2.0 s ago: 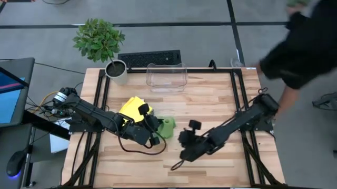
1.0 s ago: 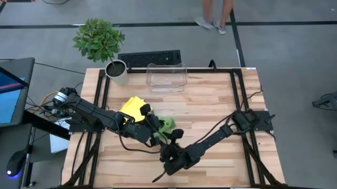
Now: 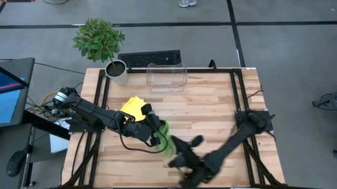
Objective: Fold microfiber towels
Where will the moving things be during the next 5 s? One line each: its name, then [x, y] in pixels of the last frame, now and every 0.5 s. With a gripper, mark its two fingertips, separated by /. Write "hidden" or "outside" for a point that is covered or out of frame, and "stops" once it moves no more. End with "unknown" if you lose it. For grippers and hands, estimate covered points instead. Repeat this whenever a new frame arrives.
green microfiber towel: [165, 138] [180, 134] [184, 133] [180, 134] [180, 134] [180, 134] [179, 135] [179, 135] [179, 135] [179, 135] [181, 127]
robot's left gripper: [166, 121]/[166, 121] [168, 123]/[168, 124] [164, 134]/[165, 142] [153, 144]/[156, 151] [152, 144]/[156, 151] [155, 150]/[155, 151] [154, 152]/[154, 152] [153, 152]/[153, 152] [153, 152]/[153, 152] [153, 152]/[153, 152] [150, 138]/[150, 138]
robot's right gripper: [170, 135]/[170, 135] [196, 118]/[196, 118] [200, 129]/[200, 129] [199, 134]/[201, 131] [198, 135]/[201, 130] [198, 133]/[203, 127] [197, 137]/[199, 131] [187, 139]/[185, 135] [188, 136]/[185, 132] [184, 136]/[184, 135] [200, 126]/[201, 125]

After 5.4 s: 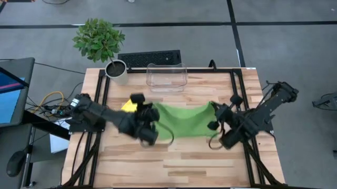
green microfiber towel: [183, 121] [183, 131] [184, 141] [186, 144] [189, 142] [190, 142] [190, 143] [190, 143] [191, 143] [193, 145] [194, 146]
robot's left gripper: [151, 102]/[151, 102] [149, 95]/[149, 95] [148, 145]/[148, 145] [152, 144]/[152, 144] [158, 129]/[158, 129] [160, 130]/[160, 130] [159, 125]/[160, 127] [163, 133]/[164, 140] [164, 142]/[164, 148] [163, 142]/[163, 149] [167, 145]/[167, 150]
robot's right gripper: [210, 103]/[210, 103] [212, 103]/[213, 103] [211, 149]/[211, 149] [210, 157]/[210, 157] [219, 151]/[220, 151] [220, 152]/[220, 152] [219, 149]/[221, 147] [213, 161]/[216, 156] [214, 167]/[216, 162] [219, 169]/[220, 165] [220, 170]/[222, 166]

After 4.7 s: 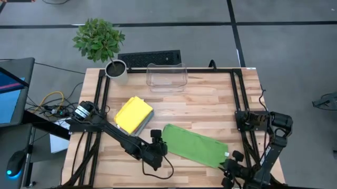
green microfiber towel: [194, 146] [194, 147] [194, 147] [194, 146] [195, 146] [193, 145] [188, 143] [184, 142] stops
robot's right gripper: [219, 168]/[220, 164] [220, 169]/[222, 166] [223, 171]/[225, 167] [220, 173]/[222, 166] [224, 170]/[225, 169] [216, 158]/[216, 157] [194, 154]/[194, 153] [187, 152]/[187, 151] [184, 154]/[184, 152] [181, 150]/[181, 145] [189, 150]/[191, 145]

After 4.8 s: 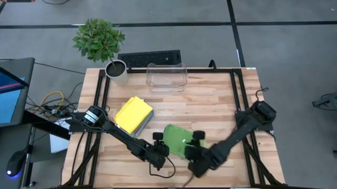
robot's left gripper: [167, 145]/[167, 149] [167, 144]/[167, 148] [171, 143]/[171, 147] [186, 135]/[186, 139] [192, 137]/[191, 144] [189, 138]/[189, 142] [189, 140]/[189, 141] [185, 139]/[185, 139] [185, 136]/[185, 136] [181, 131]/[181, 132] [178, 134]/[179, 138]
robot's right gripper: [185, 148]/[186, 142] [193, 150]/[195, 146] stops

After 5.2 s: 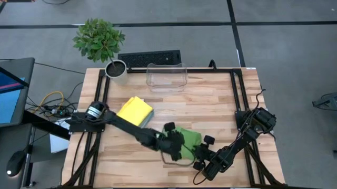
robot's left gripper: [182, 136]/[183, 142] [181, 148]/[181, 149] [179, 147]/[179, 148] [179, 147]/[179, 147] [179, 147]/[180, 148] [180, 143]/[180, 143] [160, 138]/[163, 144] [156, 140]/[160, 145] [159, 139]/[162, 143] stops
robot's right gripper: [193, 151]/[194, 147] [193, 151]/[194, 147] [195, 144]/[196, 141] [201, 140]/[202, 137] [193, 157]/[194, 154] stops

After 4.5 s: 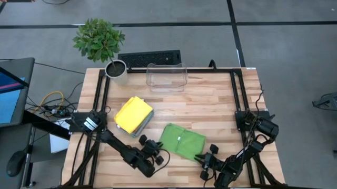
green microfiber towel: [182, 142] [182, 142] [182, 142] [182, 142] [183, 142] [183, 142] [183, 142] [183, 142] [185, 143] [188, 144] [190, 144]
robot's left gripper: [160, 143]/[162, 145] [161, 141]/[162, 143] [153, 140]/[158, 144] [156, 141]/[162, 146] [161, 146]/[162, 147] [162, 147]/[162, 147] [162, 147]/[162, 147] [162, 147]/[162, 147] [166, 147]/[167, 147] [177, 149]/[177, 149] [180, 151]/[181, 152]
robot's right gripper: [195, 159]/[196, 155] [195, 158]/[196, 155] [195, 158]/[196, 155] [195, 158]/[196, 155] [195, 158]/[196, 155] [191, 155]/[193, 152] [180, 157]/[181, 154] [180, 159]/[180, 156] [185, 160]/[186, 156] [182, 157]/[183, 154] [182, 156]/[183, 153]

